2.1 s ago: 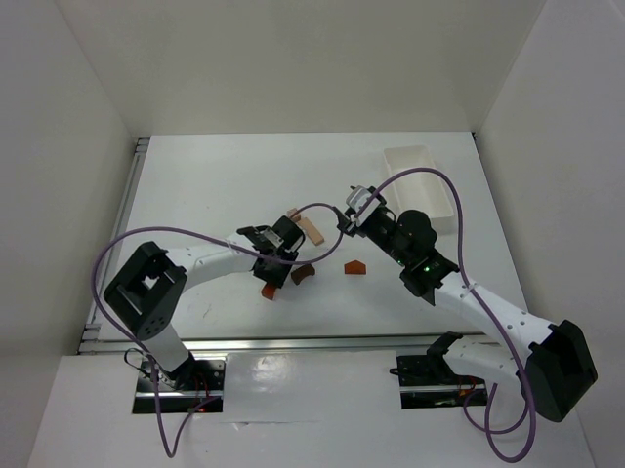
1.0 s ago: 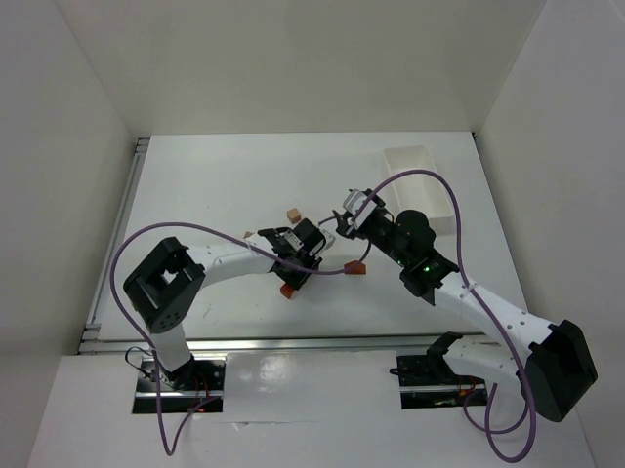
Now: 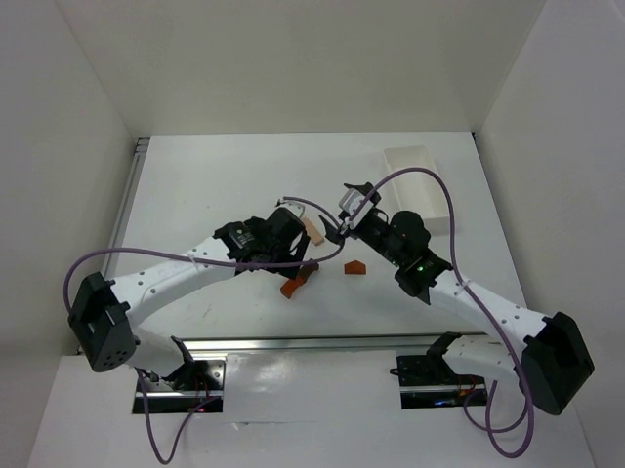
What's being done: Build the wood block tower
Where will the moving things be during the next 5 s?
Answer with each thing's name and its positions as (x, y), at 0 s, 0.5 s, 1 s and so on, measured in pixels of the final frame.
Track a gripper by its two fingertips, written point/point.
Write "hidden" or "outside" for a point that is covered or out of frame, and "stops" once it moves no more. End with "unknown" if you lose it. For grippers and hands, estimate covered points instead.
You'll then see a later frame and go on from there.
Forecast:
small light wood cube: hidden hidden (294, 214) (294, 214) (294, 214) (294, 214) hidden hidden (303, 214) (308, 258) (307, 269)
robot's left gripper: (258, 255)/(290, 266) (230, 256)/(263, 261) (242, 241)/(273, 243) (246, 243)/(278, 242) (206, 243)/(237, 230) (202, 210)/(229, 193) (195, 225)/(221, 207) (196, 235)/(222, 218) (199, 242)/(224, 225) (201, 242)/(226, 226) (206, 244)/(231, 228)
robot's right gripper: (322, 214)/(344, 185) (276, 207)/(298, 178) (274, 187)/(294, 157) (260, 150)/(284, 121) (328, 132)/(360, 121) (292, 212)/(314, 196) (284, 217)/(303, 203) (288, 216)/(295, 210) (296, 207)/(305, 201) (308, 262)/(316, 255) (305, 265)/(313, 258)

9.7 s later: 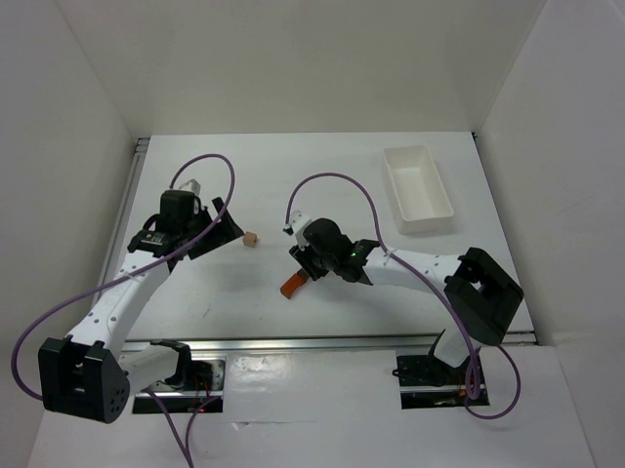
small light wood cube: (250, 239) (250, 239) (250, 239) (250, 239) (250, 239) (250, 239) (258, 248) (275, 277) (281, 278) (288, 280) hidden
robot's left gripper: (214, 245)/(242, 232) (215, 245)/(242, 232) (229, 241)/(256, 233) (237, 240)/(260, 238) (243, 239)/(263, 239) (246, 241)/(256, 241) (255, 246)/(265, 247) (270, 278)/(281, 281) (278, 279)/(289, 284) (284, 280)/(294, 285) (287, 280)/(297, 285)
robot's right gripper: (305, 267)/(313, 258) (305, 266)/(312, 258) (296, 261)/(312, 243) (298, 253)/(318, 232) (300, 253)/(319, 232) (300, 253)/(320, 232) (300, 254)/(320, 233) (306, 250)/(327, 229) (322, 240)/(347, 219) (321, 245)/(346, 223) (321, 246)/(346, 224)

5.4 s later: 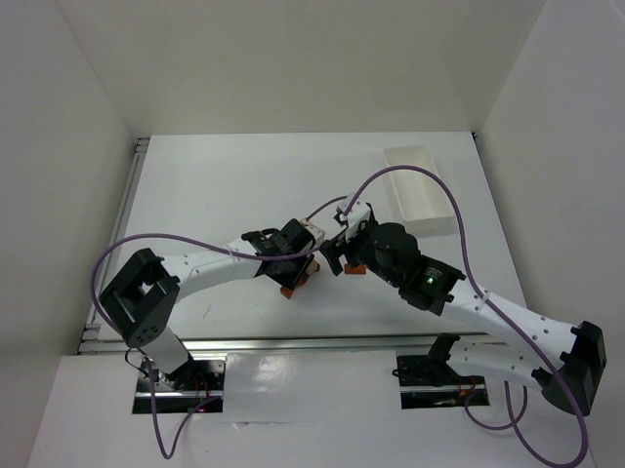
robot's left gripper: (287, 280)/(296, 285) (286, 279)/(297, 286) (282, 274)/(304, 289) (278, 263)/(304, 279) (274, 238)/(302, 252) (255, 231)/(285, 238) (217, 221)/(246, 214) (203, 243)/(233, 230) (202, 251)/(232, 237) stops
robot's right gripper: (320, 247)/(345, 224) (320, 247)/(344, 225) (318, 250)/(344, 226) (311, 263)/(332, 235) (306, 265)/(326, 236) (310, 252)/(332, 221) (309, 241)/(334, 213) (302, 209)/(323, 190) (304, 231)/(317, 216) (306, 233)/(313, 225) (304, 226)/(306, 216)

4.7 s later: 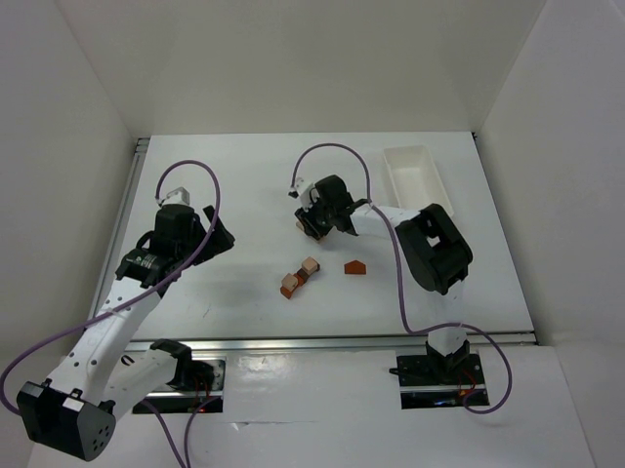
long light wood block: (311, 231) (302, 232) (297, 255) (297, 267) stops
robot's right gripper: (306, 233)/(312, 225) (304, 221)/(303, 209) (301, 264)/(294, 254) (304, 276)/(296, 268) (302, 274)/(294, 266) (303, 275)/(294, 267) (303, 274)/(294, 267) (305, 275)/(292, 263) (312, 253)/(298, 230) (339, 252)/(330, 229) (317, 271)/(301, 249)

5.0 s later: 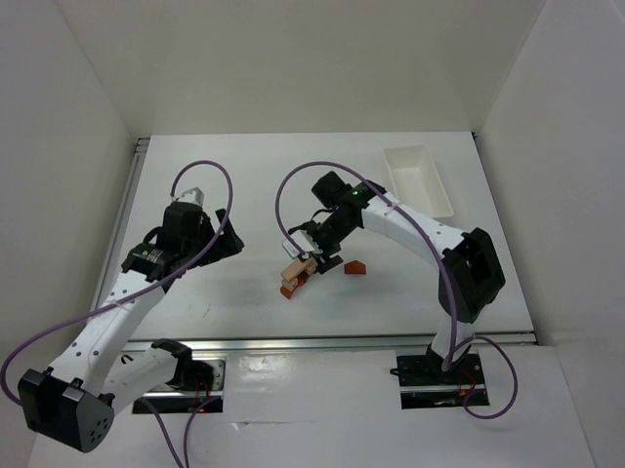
robot's right gripper: (314, 273)/(297, 251) (300, 287)/(281, 268) (298, 285)/(280, 266) (294, 286)/(278, 269) (297, 290)/(282, 273) (297, 291)/(283, 275) (297, 291)/(284, 275) (295, 289)/(282, 273) (297, 290)/(284, 274) (296, 289)/(284, 273) (297, 275)/(285, 253)

